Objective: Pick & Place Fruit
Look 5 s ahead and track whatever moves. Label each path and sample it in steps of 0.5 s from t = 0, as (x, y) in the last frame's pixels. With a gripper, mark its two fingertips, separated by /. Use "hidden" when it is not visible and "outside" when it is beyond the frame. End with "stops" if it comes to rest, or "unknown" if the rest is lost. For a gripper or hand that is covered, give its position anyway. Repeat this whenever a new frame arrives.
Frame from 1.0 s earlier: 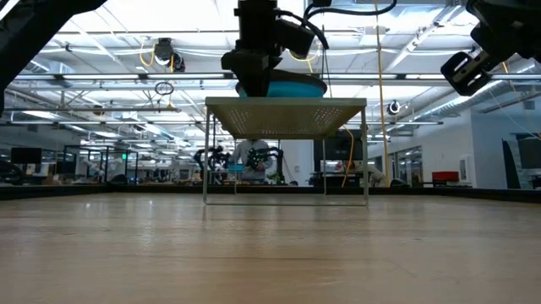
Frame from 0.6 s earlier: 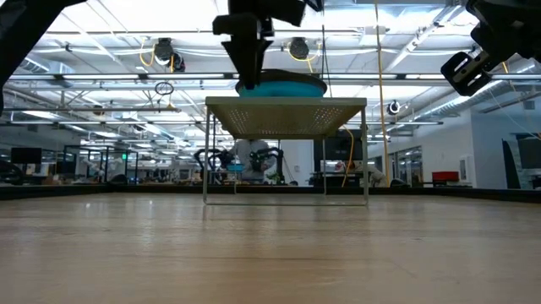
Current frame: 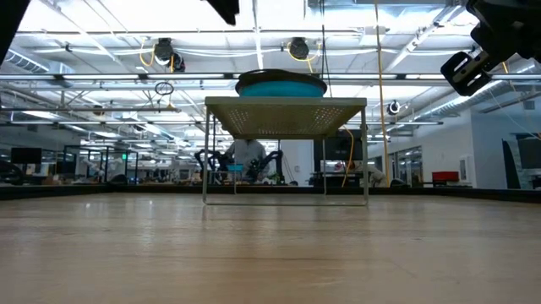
robot's left gripper: (233, 28)/(236, 17) outside outside outside outside outside outside (114, 10)/(114, 9) (100, 33)/(100, 32) (118, 52)/(118, 51) (127, 82)/(127, 82)
robot's right gripper: (477, 7)/(477, 7) (477, 7)/(477, 7) (478, 12)/(478, 12) (451, 38)/(451, 38) (427, 58)/(427, 58) (422, 55)/(422, 55) (425, 57)/(425, 57) (426, 62)/(426, 62) stops

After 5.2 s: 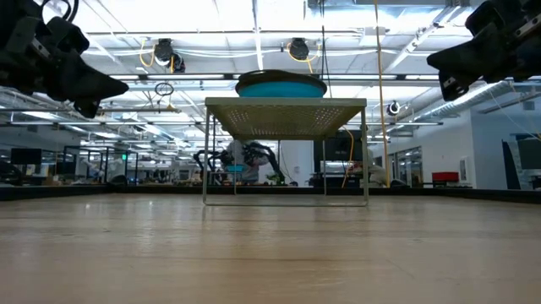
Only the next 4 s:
robot's right gripper: (428, 62)/(428, 62) (424, 74)/(423, 75) stops

